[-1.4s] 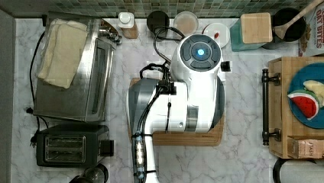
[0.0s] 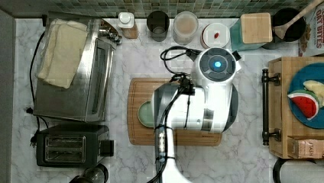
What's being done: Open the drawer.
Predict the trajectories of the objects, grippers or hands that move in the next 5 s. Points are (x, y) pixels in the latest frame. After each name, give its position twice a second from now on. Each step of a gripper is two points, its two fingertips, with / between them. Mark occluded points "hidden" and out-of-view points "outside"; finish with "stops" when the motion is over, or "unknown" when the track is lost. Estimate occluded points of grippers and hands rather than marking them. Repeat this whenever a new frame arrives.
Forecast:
gripper: (214, 86)/(190, 81) (240, 80)/(216, 78) (267, 83)/(242, 81) (283, 89)/(259, 89) (285, 101)/(261, 100) (278, 105)/(255, 104) (275, 103)/(252, 103) (274, 98)/(252, 96) (269, 102)/(248, 100) (268, 103)/(246, 102) (263, 106)/(242, 105)

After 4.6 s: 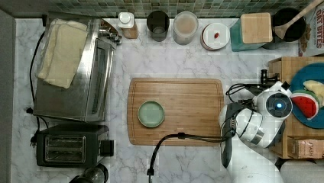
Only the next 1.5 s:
wooden drawer with black handle: (296, 107) (289, 107) (274, 107) (259, 107)
gripper: (267, 103)/(246, 102) (261, 106)/(240, 105) (245, 104)/(224, 102) (226, 105)/(206, 101)

